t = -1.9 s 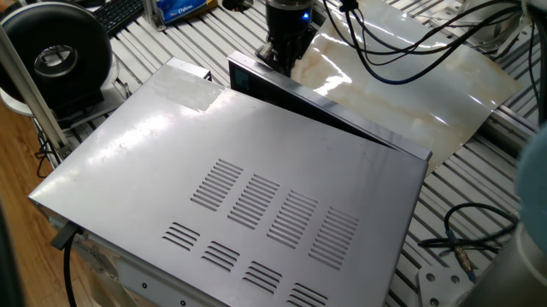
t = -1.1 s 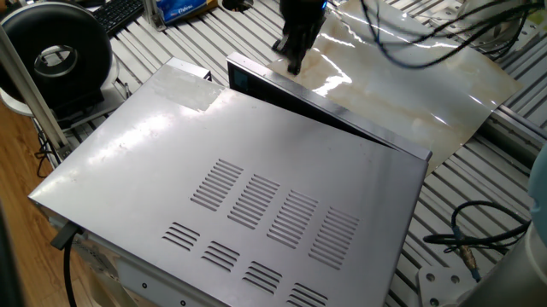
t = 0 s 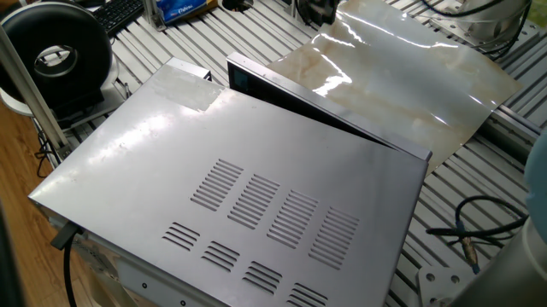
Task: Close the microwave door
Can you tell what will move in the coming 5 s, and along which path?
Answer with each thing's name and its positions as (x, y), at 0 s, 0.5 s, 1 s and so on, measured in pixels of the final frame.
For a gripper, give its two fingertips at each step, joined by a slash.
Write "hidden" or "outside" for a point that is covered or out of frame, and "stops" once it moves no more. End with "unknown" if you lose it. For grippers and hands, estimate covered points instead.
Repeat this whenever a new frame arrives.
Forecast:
gripper: (326, 23)/(326, 23) (332, 20)/(332, 20) (326, 28)/(326, 27) (324, 38)/(327, 34) (327, 42)/(330, 37) (325, 47)/(334, 34) (321, 50)/(329, 38) (316, 46)/(317, 46) (317, 37)/(318, 37) (314, 31)/(314, 31) (299, 38)/(299, 37)

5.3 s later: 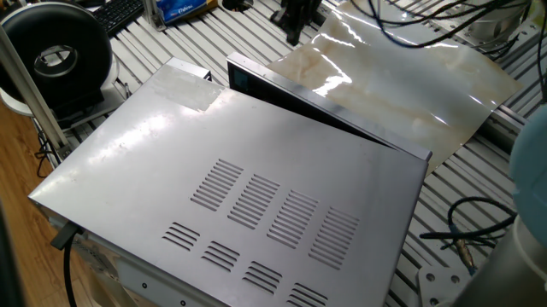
gripper: (291, 43)/(291, 43) (281, 55)/(281, 55) (281, 60)/(281, 60) (291, 53)/(292, 53) (292, 48)/(292, 47) (284, 51)/(284, 51) (277, 59)/(277, 59) (271, 70)/(271, 70) (266, 78)/(267, 78) (265, 84)/(265, 84) (261, 88)/(261, 88)

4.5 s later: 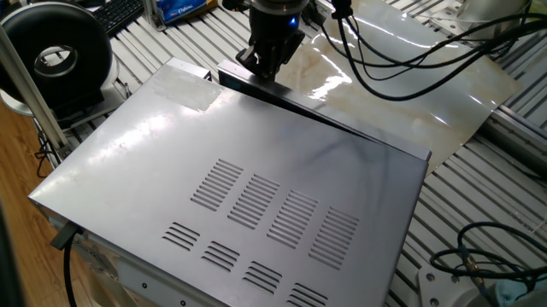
gripper: (265, 85)/(265, 85) (259, 89)/(260, 89) (257, 91)/(258, 91) (258, 90)/(259, 90) (261, 88)/(262, 88) (260, 88)/(260, 87) (258, 89)/(259, 89) (263, 91)/(263, 91) (262, 93)/(263, 92) stops

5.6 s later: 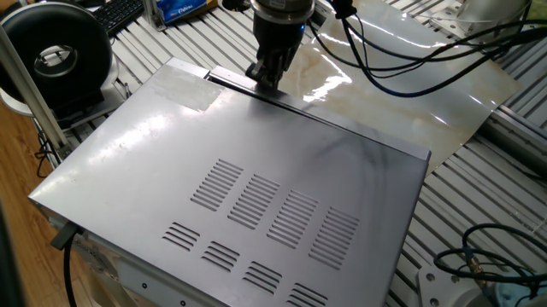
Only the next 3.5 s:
gripper: (264, 98)/(264, 98) (258, 103)/(258, 103) (255, 105)/(255, 105) (263, 93)/(264, 93) (283, 64)/(283, 63) (294, 53)/(294, 53) stops

